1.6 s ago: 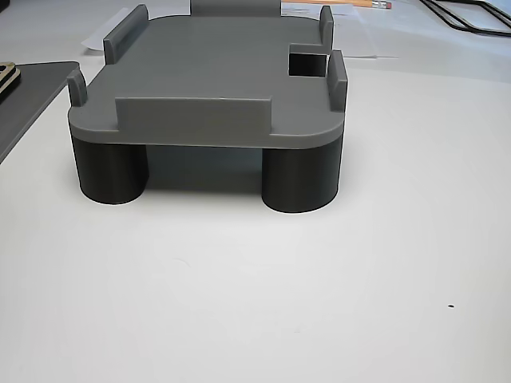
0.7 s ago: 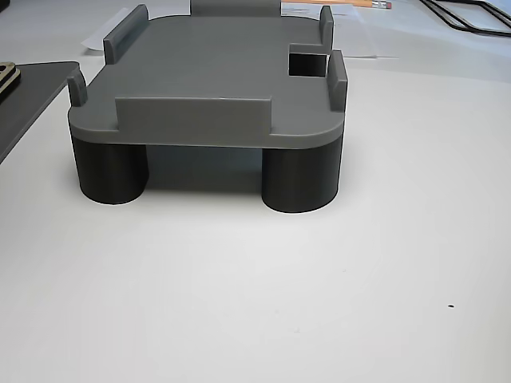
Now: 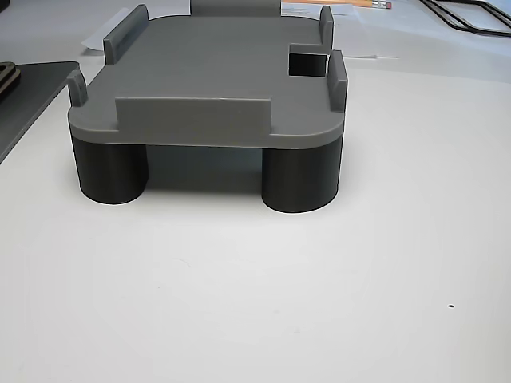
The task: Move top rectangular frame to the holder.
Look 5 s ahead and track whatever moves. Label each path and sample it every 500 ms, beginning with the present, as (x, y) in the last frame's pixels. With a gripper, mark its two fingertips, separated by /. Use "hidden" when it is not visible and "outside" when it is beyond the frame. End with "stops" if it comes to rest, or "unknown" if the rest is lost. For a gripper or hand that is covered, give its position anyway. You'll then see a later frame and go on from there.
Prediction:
black rectangular frame with tan tape: (4, 69) (4, 69) (4, 69) (4, 69) (4, 69) (4, 68) (5, 65) (6, 61) (6, 59) hidden (236, 4)

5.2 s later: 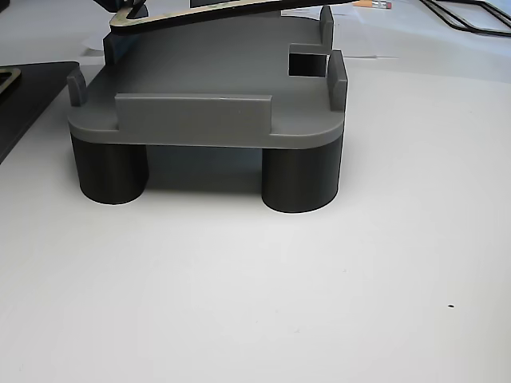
black rectangular frame with tan tape: (236, 4) (235, 12) (224, 22) (220, 28) (217, 33) (214, 38) (217, 38) (217, 48) (216, 59) stops
black robot gripper: (114, 12)/(133, 12) (107, 41)/(126, 37) (99, 49)/(119, 45) (95, 55)/(115, 52) (92, 62)/(113, 57) (89, 68)/(110, 63) (91, 68)/(112, 62) outside outside outside outside

